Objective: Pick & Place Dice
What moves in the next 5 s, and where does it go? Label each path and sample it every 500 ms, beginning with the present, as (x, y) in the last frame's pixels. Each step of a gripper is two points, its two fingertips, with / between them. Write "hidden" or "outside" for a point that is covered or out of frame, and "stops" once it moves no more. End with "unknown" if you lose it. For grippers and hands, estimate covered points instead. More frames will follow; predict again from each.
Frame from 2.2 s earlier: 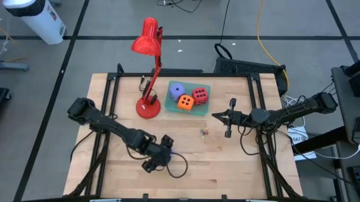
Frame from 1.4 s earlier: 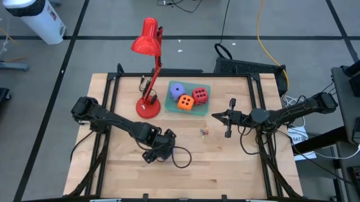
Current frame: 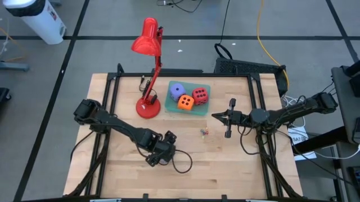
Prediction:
large purple die: hidden hidden (165, 153) (165, 153) (165, 153) (166, 153) (166, 147) (170, 129) (172, 103) (176, 100) (174, 101)
robot's left gripper: (170, 146)/(160, 158) (169, 146)/(158, 159) (169, 143)/(159, 155) (169, 146)/(158, 158) (170, 147)/(160, 159) (169, 147)/(160, 159) (170, 143)/(161, 156) (174, 124)/(167, 138) (175, 93)/(174, 108) (176, 95)/(175, 109) (171, 96)/(170, 109)

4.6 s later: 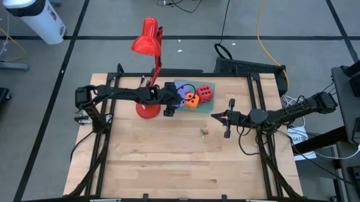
large orange die: (191, 100) (186, 103) (185, 103) (184, 104) (185, 104) (186, 104) (187, 105) (188, 105) (191, 105) stops
large red die: (205, 94) (199, 97) (198, 97) (198, 97) (199, 97) stops
teal tray: (192, 97) (187, 99) stops
robot's left gripper: (176, 95)/(175, 109) (171, 96)/(170, 110) (167, 98)/(165, 111) (172, 97)/(170, 111) (175, 97)/(173, 111) (177, 97)/(175, 111) (179, 99)/(176, 113) (179, 99)/(176, 113) (180, 99)/(176, 113) (179, 97)/(176, 112) (178, 96)/(176, 111)
robot's right gripper: (211, 115)/(211, 115) (211, 114)/(211, 114) (211, 114)/(211, 114) (207, 113)/(207, 113) (187, 108)/(187, 108) (176, 104)/(176, 104) (175, 102)/(175, 101) (177, 103)/(177, 103) stops

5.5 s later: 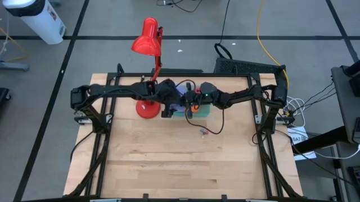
robot's right gripper: (178, 104)/(178, 104) (178, 105)/(178, 105) (179, 105)/(179, 105) (179, 105)/(179, 105) (177, 103)/(177, 103) (175, 106)/(175, 106) (178, 105)/(178, 105) (178, 105)/(178, 105) (182, 102)/(182, 102) (185, 106)/(185, 106) (184, 102)/(184, 102)

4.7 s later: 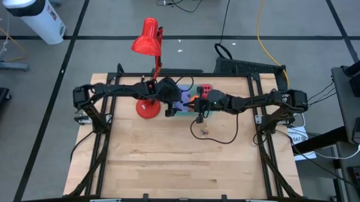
robot's left gripper: (182, 96)/(181, 110) (184, 97)/(182, 112) (183, 97)/(182, 111) (184, 96)/(182, 110) (185, 95)/(184, 109) (183, 93)/(182, 107) (184, 95)/(182, 109) (188, 93)/(186, 107) (168, 89)/(168, 105) (141, 94)/(142, 98) (137, 105)/(137, 105)
robot's right gripper: (184, 103)/(184, 103) (182, 103)/(182, 103) (182, 102)/(182, 102) (183, 103)/(183, 103) (183, 103)/(183, 103) (185, 97)/(185, 97) (185, 93)/(185, 93) (184, 99)/(184, 99) (190, 104)/(190, 104) (210, 110)/(210, 110) (212, 110)/(212, 110)

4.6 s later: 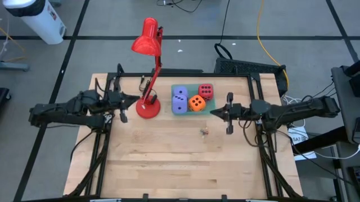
robot's left gripper: (140, 96)/(141, 97) (137, 109)/(137, 109) (140, 115)/(140, 116) (143, 114)/(143, 115) stops
robot's right gripper: (211, 111)/(211, 111) (213, 110)/(213, 110) (212, 111)/(212, 111) (208, 121)/(208, 121) (205, 134)/(205, 127) (209, 136)/(210, 129) (208, 132)/(210, 126) (205, 135)/(206, 129) stops

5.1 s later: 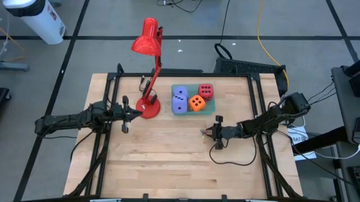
tiny red die: (206, 132) (206, 132) (206, 132) (206, 132) (205, 132) (205, 132) (206, 132) (208, 132) (206, 132) (201, 125) hidden
robot's right gripper: (205, 134)/(205, 130) (205, 135)/(205, 131) (205, 133)/(205, 130) (204, 133)/(205, 130) (203, 132)/(204, 129) (205, 133)/(205, 130) (207, 134)/(207, 130) (206, 134)/(207, 130) (205, 133)/(205, 132) (200, 126)/(200, 124) (207, 104)/(208, 103)

